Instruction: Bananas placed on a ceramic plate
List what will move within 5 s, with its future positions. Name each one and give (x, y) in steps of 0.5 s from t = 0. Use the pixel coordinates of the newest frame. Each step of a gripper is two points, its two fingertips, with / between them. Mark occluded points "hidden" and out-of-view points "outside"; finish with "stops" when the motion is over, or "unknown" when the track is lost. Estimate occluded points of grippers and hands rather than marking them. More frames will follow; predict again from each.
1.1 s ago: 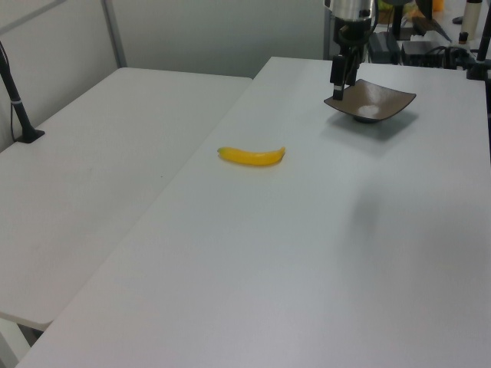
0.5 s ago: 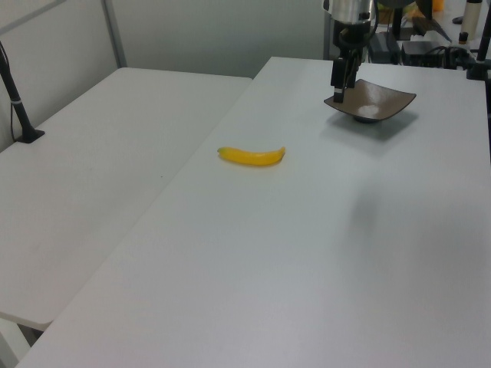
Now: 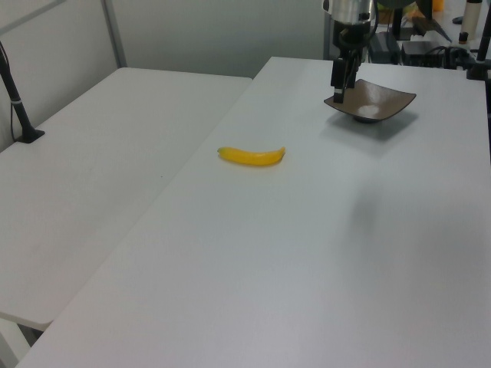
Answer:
yellow banana: (252, 157) (252, 157) (252, 157) (252, 157) (252, 157) (252, 157) (252, 154) (255, 139) (283, 105) (312, 84) (337, 74)
gripper: (349, 89)/(338, 102) (324, 96)/(312, 109) (279, 116)/(267, 129) (256, 131)/(243, 143) (258, 137)/(246, 151) (254, 150)/(246, 162) (251, 155)/(247, 160) (249, 138)/(246, 143) (282, 105)/(280, 110) (315, 80)/(315, 85) (339, 72)/(340, 77)

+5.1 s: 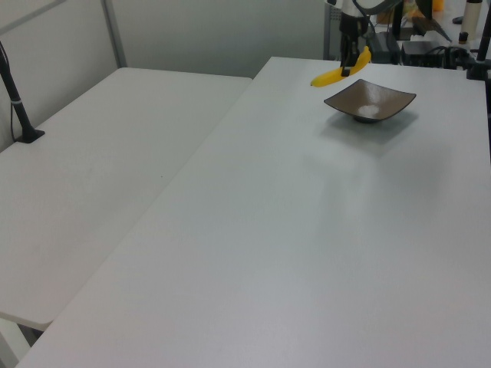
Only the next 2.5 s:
yellow banana: (342, 71) (355, 91) (370, 106) (365, 101) stops
gripper: (343, 71)/(345, 76) (355, 71)/(358, 80) (351, 64)/(354, 79) (334, 69)/(324, 82) (336, 79)/(325, 91) (349, 70)/(339, 82)

